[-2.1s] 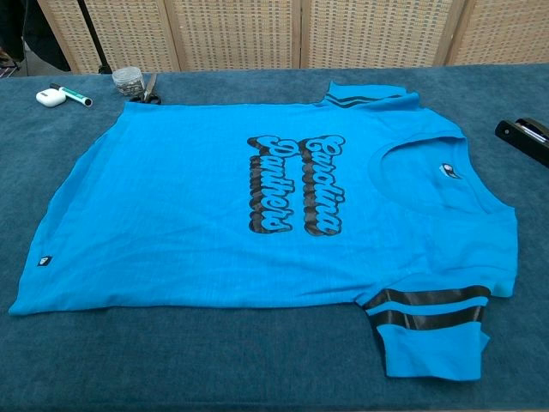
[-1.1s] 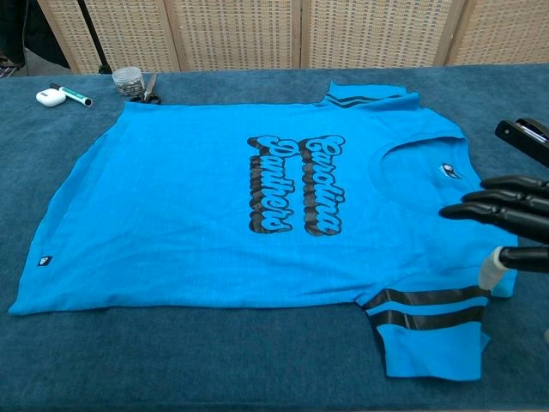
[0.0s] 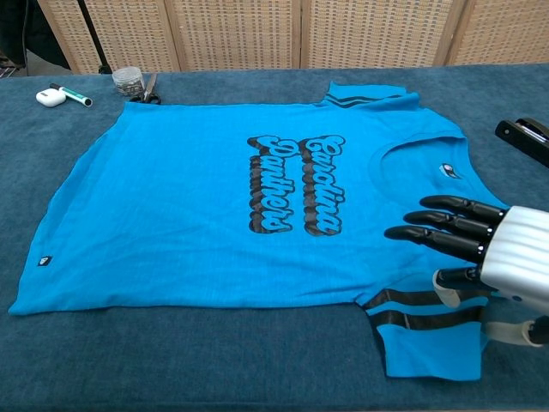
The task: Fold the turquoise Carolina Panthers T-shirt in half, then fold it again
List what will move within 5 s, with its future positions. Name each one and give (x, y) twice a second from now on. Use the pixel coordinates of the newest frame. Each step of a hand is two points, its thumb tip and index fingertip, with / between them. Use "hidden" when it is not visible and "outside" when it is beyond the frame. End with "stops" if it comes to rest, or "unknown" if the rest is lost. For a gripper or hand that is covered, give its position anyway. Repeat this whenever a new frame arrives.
left robot hand: outside outside outside outside (0, 318)/(36, 254) (4, 321)/(43, 260) (15, 321)/(56, 262) (25, 308)/(63, 257) (26, 295)/(57, 263) (26, 288)/(40, 276) (12, 288)/(25, 276)
right robot hand: (487, 330)/(454, 304) (474, 321)/(457, 312) (466, 317)/(454, 311) (465, 313)/(454, 306) (469, 309)/(458, 302) (470, 306)/(459, 298) (471, 305)/(460, 297) (471, 305)/(460, 297) (472, 301)/(461, 294) (473, 297)/(461, 290) (480, 318)/(468, 310)

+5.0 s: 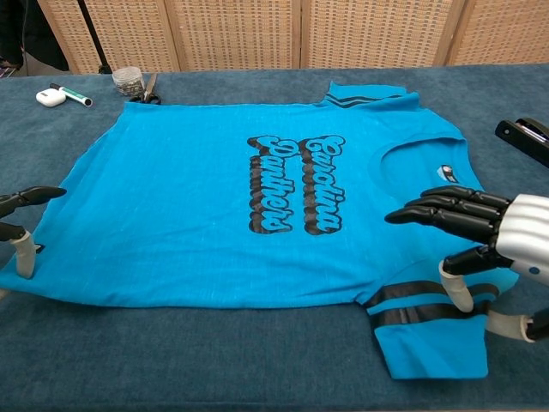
turquoise Carolina Panthers T-shirt: (280, 213) (283, 233) (276, 262) (274, 282) (276, 290) (277, 294) (277, 294) (285, 265) (289, 215) (296, 192) (292, 185)
left robot hand: (12, 288)/(25, 276) (0, 316)/(1, 303) outside outside outside outside outside outside (21, 170)/(37, 161) (85, 123)/(96, 116) (104, 122)/(113, 115)
right robot hand: (480, 318)/(468, 310) (515, 360)/(499, 352) (547, 410)/(547, 410) outside outside outside outside (546, 283)/(545, 269) (501, 129)/(477, 118) (426, 86)/(410, 74) (402, 81)/(390, 70)

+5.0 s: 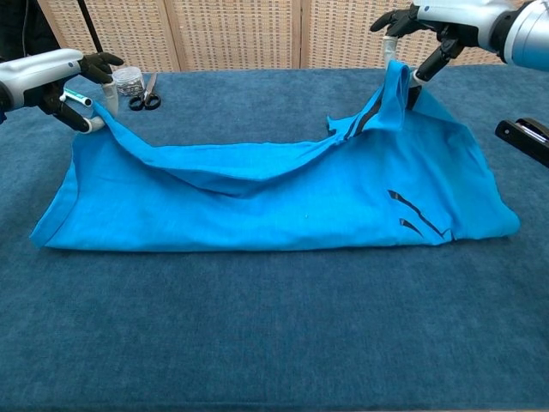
left robot hand: (104, 122)/(113, 115) (108, 131)/(118, 123) (106, 126)/(116, 103) (93, 102)/(103, 51) (69, 93)/(80, 38) (54, 96)/(68, 40) (32, 135)/(59, 76) (0, 198)/(34, 131) (14, 232)/(55, 166) (39, 242)/(76, 190) (64, 239)/(90, 207)
right robot hand: (402, 81)/(390, 70) (395, 86)/(384, 75) (393, 88)/(384, 76) (397, 89)/(388, 76) (398, 100)/(389, 72) (388, 84)/(396, 27) (424, 72)/(425, 4) (530, 79)/(536, 0) outside outside outside

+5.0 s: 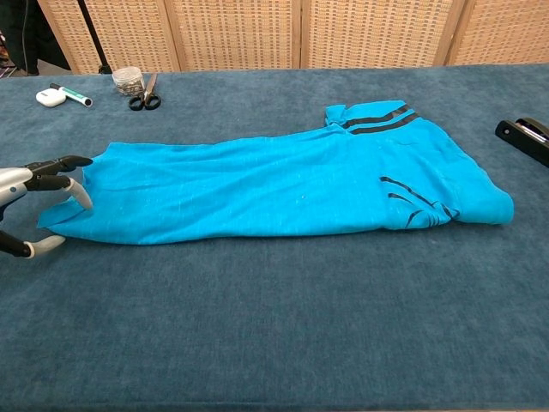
turquoise Carolina Panthers T-shirt: (286, 179) (286, 179) (284, 180) (277, 181) (242, 185) (150, 197) (86, 203) (73, 205) (77, 203) (133, 195) (156, 203)
left robot hand: (64, 239)/(90, 207) (70, 242)/(77, 227) (64, 236)/(66, 226) (41, 230)/(44, 219) (0, 206)/(0, 194) outside outside outside outside (121, 79)/(136, 66) (202, 140)/(219, 129)

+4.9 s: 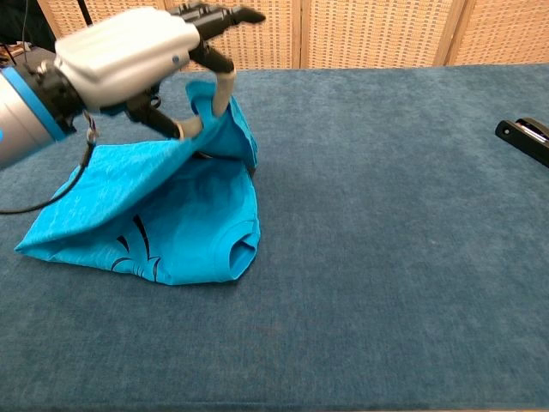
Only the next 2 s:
left robot hand: (201, 124)/(218, 113) (207, 202)/(226, 194) (208, 258)/(281, 187) (166, 215)/(231, 108) outside

